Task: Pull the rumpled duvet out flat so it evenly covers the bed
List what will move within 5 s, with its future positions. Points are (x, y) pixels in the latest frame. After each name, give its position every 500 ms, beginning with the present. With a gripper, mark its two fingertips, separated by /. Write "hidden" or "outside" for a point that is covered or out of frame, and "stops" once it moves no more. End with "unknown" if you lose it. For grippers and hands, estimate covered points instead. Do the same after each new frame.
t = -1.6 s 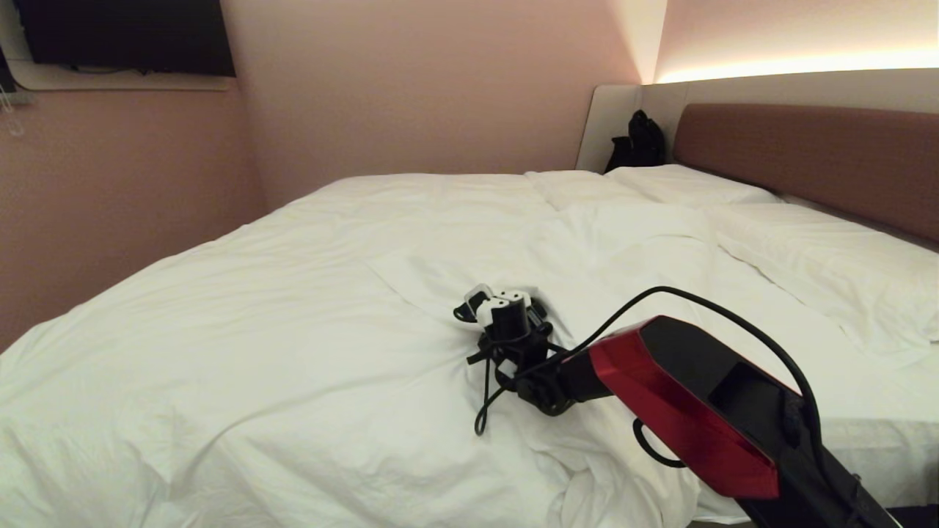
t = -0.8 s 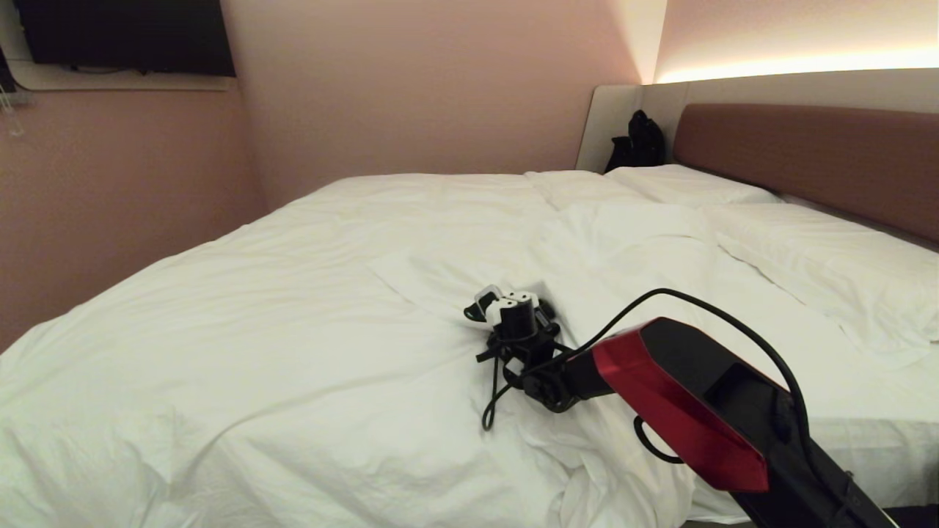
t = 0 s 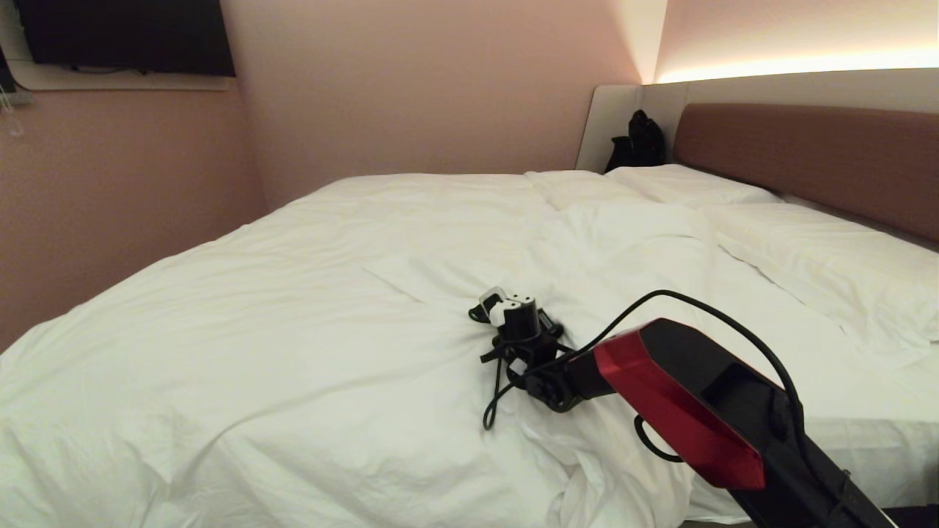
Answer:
robot's right gripper: (525, 319)/(531, 315) (527, 317)/(529, 316) (528, 312)/(530, 311) (530, 308)/(531, 308) (538, 313)/(539, 312) (557, 328)/(558, 327) (574, 330)/(576, 329) (597, 327)/(598, 326) (615, 331)/(617, 330) (637, 335)/(638, 334) (670, 343)/(672, 342)

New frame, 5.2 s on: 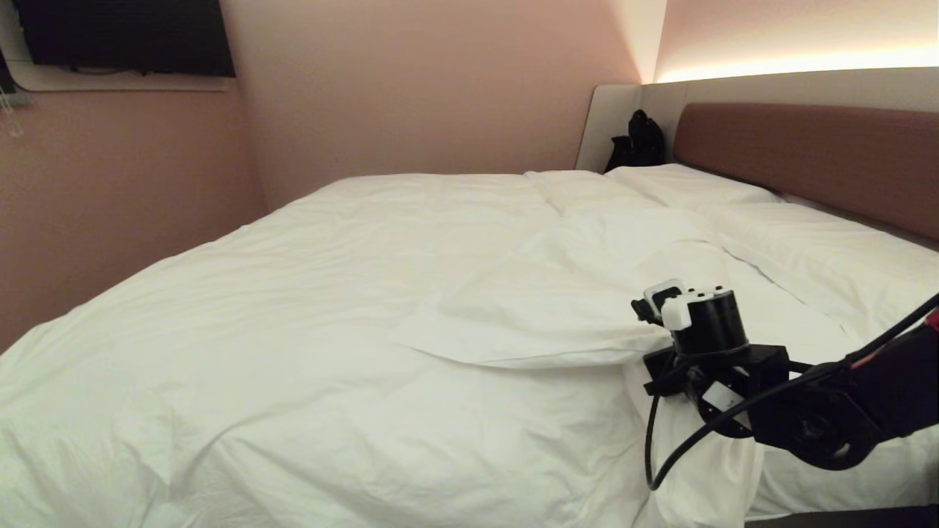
robot's right gripper: (682, 345)/(685, 344) (709, 353)/(711, 352) (730, 373)/(733, 373) (746, 389)/(748, 388) (753, 396)/(756, 395) (745, 407)/(780, 402) (735, 410)/(811, 402) (766, 381)/(872, 377) (788, 337)/(909, 336) (772, 332)/(893, 328) (737, 307)/(852, 301)

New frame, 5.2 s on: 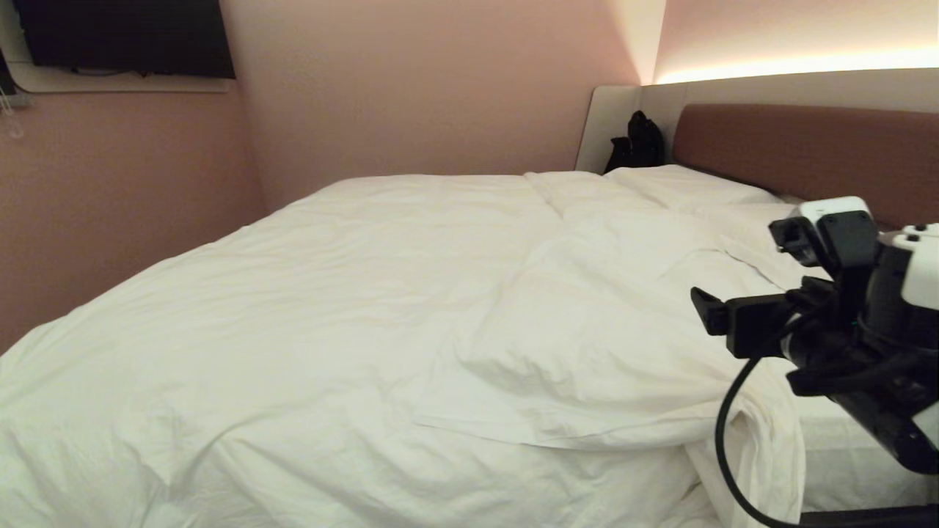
robot's right gripper: (696, 293)/(801, 282) (626, 283)/(709, 267) (622, 278)/(690, 263) (642, 250)/(645, 249) (586, 254)/(587, 254) (542, 262)/(542, 262) (521, 322)/(521, 322) (528, 356)/(529, 356) (508, 365)/(532, 364) (488, 377)/(537, 375) (492, 388)/(548, 385)

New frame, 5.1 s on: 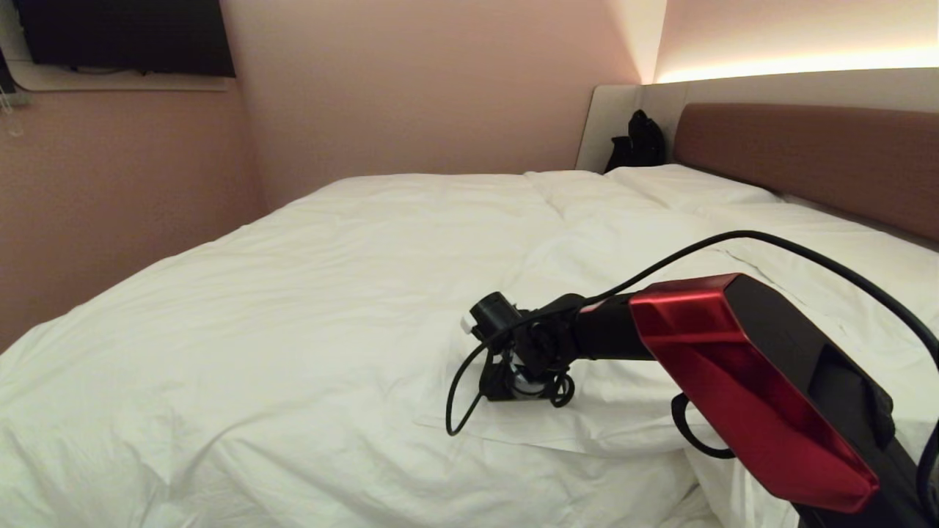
robot's right gripper: (493, 389)/(549, 386) (493, 398)/(551, 395) (509, 398)/(536, 396) (522, 393)/(522, 393) (526, 365)/(526, 365) (534, 337)/(534, 337) (521, 339)/(524, 339) (494, 342)/(533, 340) (489, 349)/(539, 347) (486, 358)/(539, 357) (494, 380)/(544, 376)

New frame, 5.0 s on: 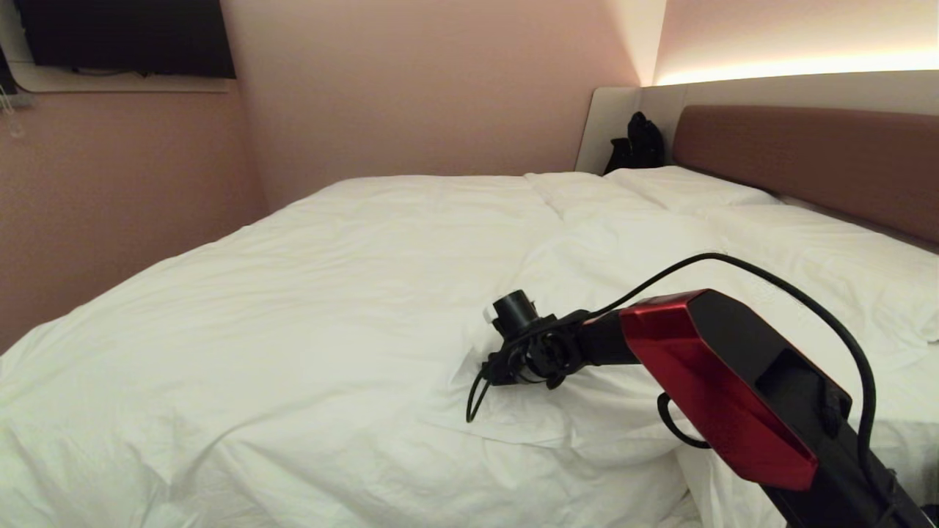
white duvet: (418, 364) (417, 364) (417, 363) (419, 362) (422, 362) (425, 361) (443, 359) (464, 357) (482, 356) (478, 361) (476, 362)
robot's right gripper: (494, 380)/(544, 376) (505, 384)/(541, 381) (514, 374)/(533, 373) (522, 332)/(524, 332) (528, 304)/(531, 304) (571, 281)/(574, 281) (687, 250)/(691, 251) (827, 216)/(832, 217) outside outside outside

